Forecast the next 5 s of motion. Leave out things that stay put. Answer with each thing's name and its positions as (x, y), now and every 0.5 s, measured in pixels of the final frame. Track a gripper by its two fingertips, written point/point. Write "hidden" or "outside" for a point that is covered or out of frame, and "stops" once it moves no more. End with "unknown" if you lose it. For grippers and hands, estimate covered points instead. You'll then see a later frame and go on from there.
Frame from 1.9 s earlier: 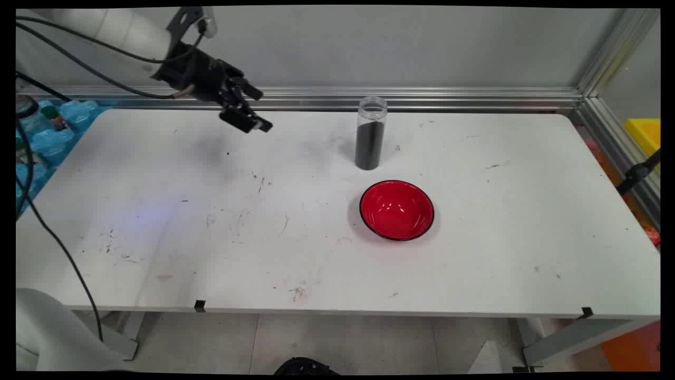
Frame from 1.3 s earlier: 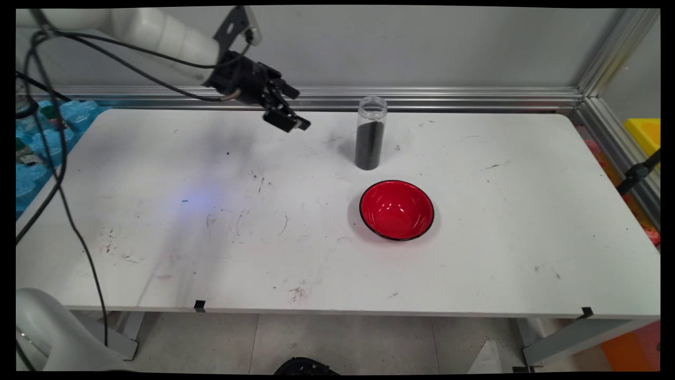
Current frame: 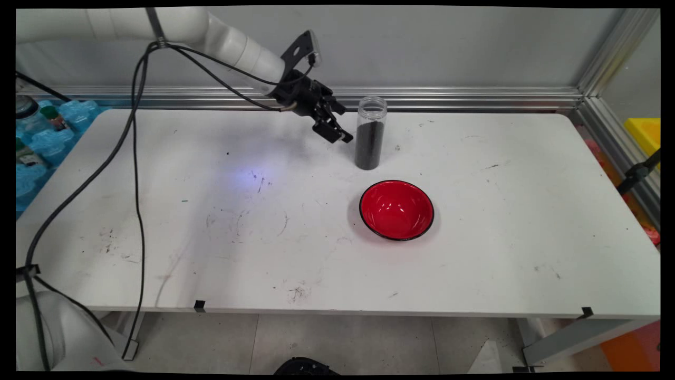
clear bottle of black granules: (370, 134) (370, 134) (370, 134) (370, 134) (370, 134) (370, 134) (371, 135) (367, 135) (365, 120) (363, 103) (365, 93)
black two-finger gripper: (351, 139)/(345, 110) (361, 143)/(355, 115) (368, 148)/(362, 120) (371, 151)/(366, 123) (372, 153)/(367, 125) (372, 156)/(367, 128) (374, 152)/(371, 134) (371, 153)/(368, 135) (370, 139)/(367, 120) (366, 124)/(364, 104) (367, 114)/(366, 94)

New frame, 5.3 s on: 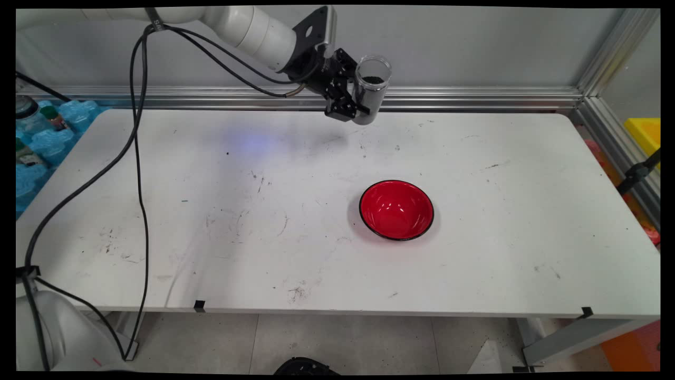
clear bottle of black granules: (369, 91) (374, 100) (380, 112) (381, 126) (381, 138) (382, 148) (382, 154) (385, 155) (387, 158) (391, 160) (393, 161)
black two-finger gripper: (369, 112)/(369, 92) (371, 121)/(374, 100) (374, 132)/(379, 110) (372, 142)/(380, 119) (370, 149)/(380, 126) (370, 154)/(382, 132) (371, 156)/(385, 136) (372, 155)/(389, 136) (374, 155)/(392, 138) (376, 154)/(396, 139) (377, 154)/(399, 139)

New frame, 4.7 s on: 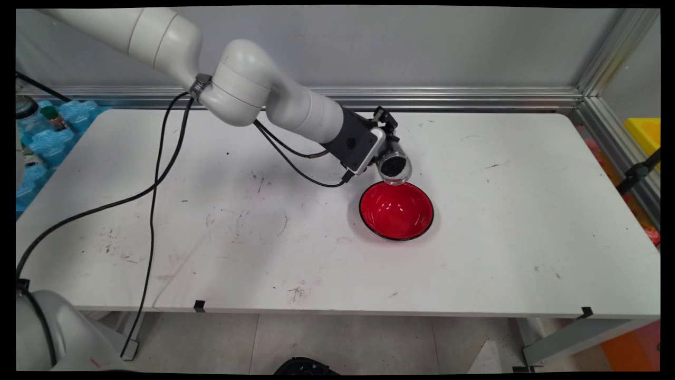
clear bottle of black granules: (392, 160) (393, 162) (392, 163) (390, 164) (392, 163) (395, 161) (400, 157) (403, 155) (406, 154) stops
black two-finger gripper: (377, 154)/(398, 139) (378, 153)/(400, 139) (378, 153)/(401, 140) (378, 152)/(402, 142) (379, 150)/(405, 142) (384, 147)/(409, 139) (390, 143)/(415, 137) (395, 141)/(418, 135) (398, 139)/(422, 134) stops

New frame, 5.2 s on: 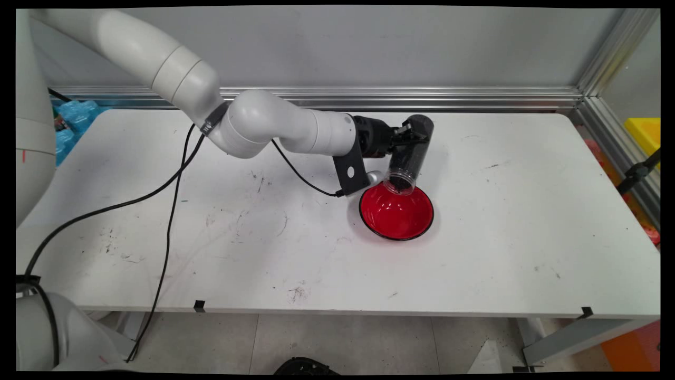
clear bottle of black granules: (409, 154) (412, 151) (414, 148) (415, 147) (416, 146) (417, 144) (418, 141) (419, 140) (420, 138) (419, 139) (415, 142)
black two-finger gripper: (403, 137)/(426, 136) (406, 133)/(429, 134) (409, 129)/(431, 132) (410, 128)/(432, 131) (411, 127)/(433, 130) (413, 125)/(434, 128) (415, 122)/(436, 125) (416, 121)/(437, 124) (417, 119)/(439, 122) (416, 120)/(438, 123) (410, 124)/(433, 126)

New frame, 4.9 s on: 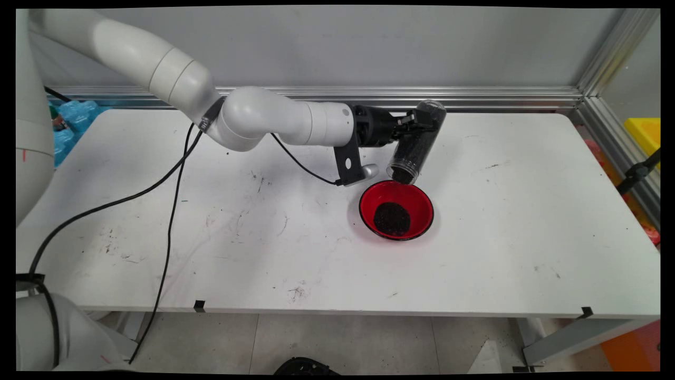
clear bottle of black granules: (417, 141) (411, 144) (407, 143) (404, 141) (403, 139) (401, 136) (400, 133) (402, 127) (406, 120) (409, 113) (408, 110)
black two-finger gripper: (412, 122)/(435, 126) (404, 127)/(428, 128) (399, 129)/(423, 124) (395, 128)/(419, 118) (393, 128)/(416, 113) (391, 132)/(410, 113) (389, 135)/(407, 114) (389, 135)/(406, 112) (391, 134)/(405, 109) (398, 133)/(407, 108) (399, 131)/(405, 106)

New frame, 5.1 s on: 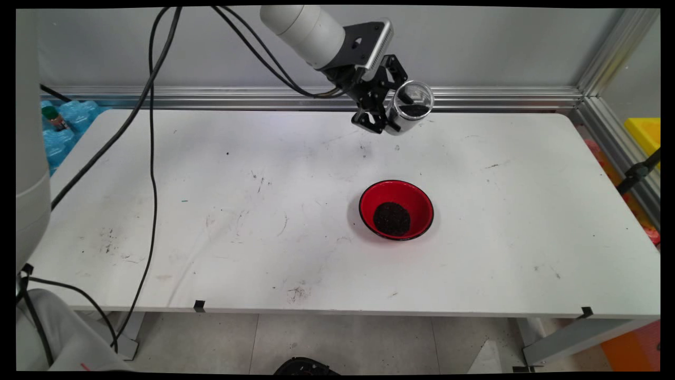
clear bottle of black granules: (407, 109) (405, 107) (407, 104) (407, 104) (405, 107) (404, 112) (402, 120) (401, 130) (399, 137) (396, 140) (392, 143)
black two-finger gripper: (399, 130)/(404, 106) (397, 129)/(401, 105) (400, 127)/(402, 105) (402, 126)/(402, 105) (402, 129)/(401, 108) (402, 134)/(400, 113) (401, 142)/(399, 121) (400, 150)/(398, 129) (398, 157)/(395, 136) (394, 161)/(393, 140) (390, 164)/(390, 143)

